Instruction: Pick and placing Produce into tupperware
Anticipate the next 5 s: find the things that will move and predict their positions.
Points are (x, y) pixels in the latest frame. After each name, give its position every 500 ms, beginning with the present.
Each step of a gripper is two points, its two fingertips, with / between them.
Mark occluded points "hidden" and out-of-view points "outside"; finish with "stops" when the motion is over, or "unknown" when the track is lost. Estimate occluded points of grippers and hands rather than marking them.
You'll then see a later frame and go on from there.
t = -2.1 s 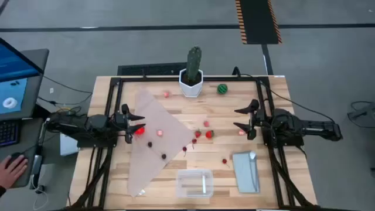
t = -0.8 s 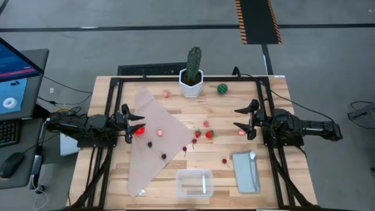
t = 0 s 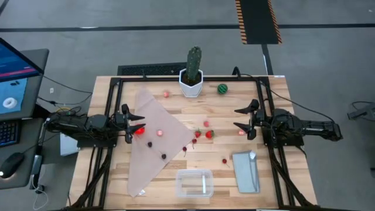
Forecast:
robot's right gripper: (234, 123)/(234, 111) (234, 123)/(234, 111) (234, 123)/(234, 111) (234, 123)/(234, 111) (234, 123)/(234, 111) (234, 123)/(234, 111) (234, 123)/(234, 111) (234, 123)/(235, 111) (240, 117)/(237, 109) (235, 113)/(237, 105) (230, 121)/(232, 113)

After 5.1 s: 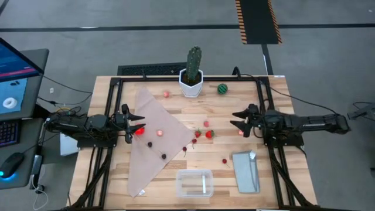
large red strawberry: (210, 134) (210, 134) (210, 134) (210, 134) (209, 134) (208, 133) (204, 138) (200, 150) (199, 166) (198, 182) (200, 188)
robot's right gripper: (230, 121)/(232, 114) (222, 129)/(226, 120) (214, 139)/(219, 130) (213, 138)/(218, 129) (215, 136)/(217, 131) (215, 133)/(215, 132) (209, 135)/(209, 134) (205, 152)/(205, 152) (205, 172)/(205, 172) (202, 183)/(202, 181) (203, 167)/(203, 164)

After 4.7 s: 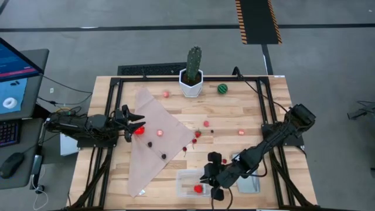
robot's right gripper: (200, 181)/(200, 178) (207, 148)/(207, 145) (215, 139)/(219, 130) (225, 153)/(230, 143) (225, 165)/(231, 155) (226, 170)/(231, 161) (224, 171)/(228, 162) (225, 169)/(227, 164) (226, 167)/(226, 166) (227, 159)/(227, 159) (223, 153)/(223, 153)

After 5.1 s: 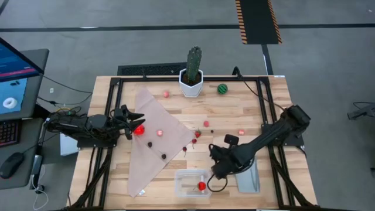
red cherry: hidden (197, 172) (195, 178) (192, 183) stops
robot's right gripper: (220, 154)/(220, 154) (205, 175)/(205, 175) (202, 184)/(202, 183) (201, 182)/(201, 180) (215, 156)/(215, 154) (239, 137)/(240, 135) (247, 130)/(247, 129) (244, 128)/(250, 125) (239, 133)/(247, 128) (237, 135)/(245, 129) (235, 137)/(243, 131)

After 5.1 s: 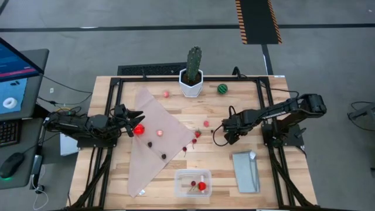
small pink peach: hidden hidden hidden hidden (209, 153) hidden (200, 175) stops
robot's right gripper: (235, 137)/(242, 131) (237, 137)/(240, 135) (233, 137)/(235, 136) (221, 143)/(223, 141) (205, 164)/(206, 162) (201, 177)/(201, 174) (199, 176)/(200, 173) (199, 181)/(201, 172) (202, 163)/(204, 153) (211, 144)/(214, 134) (205, 139)/(206, 130)

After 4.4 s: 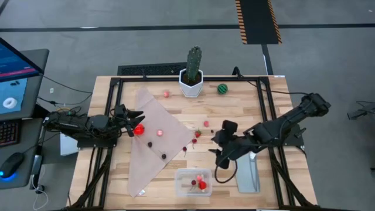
dark cherry: (163, 156) (163, 156) (163, 156) (163, 156) (163, 156) (163, 156) (163, 156) (163, 156) (165, 155) (170, 149) (173, 147)
robot's left gripper: (144, 113)/(145, 117) (144, 112)/(145, 116) (144, 112)/(145, 116) (143, 109)/(144, 113) (146, 116)/(147, 121) (151, 121)/(152, 126) (155, 125)/(157, 130) (155, 125)/(157, 130) (158, 128)/(160, 133) stops
robot's right gripper: (209, 149)/(212, 138) (207, 139)/(210, 130) (212, 128)/(213, 119) (219, 114)/(224, 108) (218, 116)/(223, 109) (217, 121)/(220, 114) (229, 132)/(228, 123) (236, 133)/(234, 125) (237, 136)/(234, 127) (239, 141)/(235, 132) (239, 141)/(235, 132)

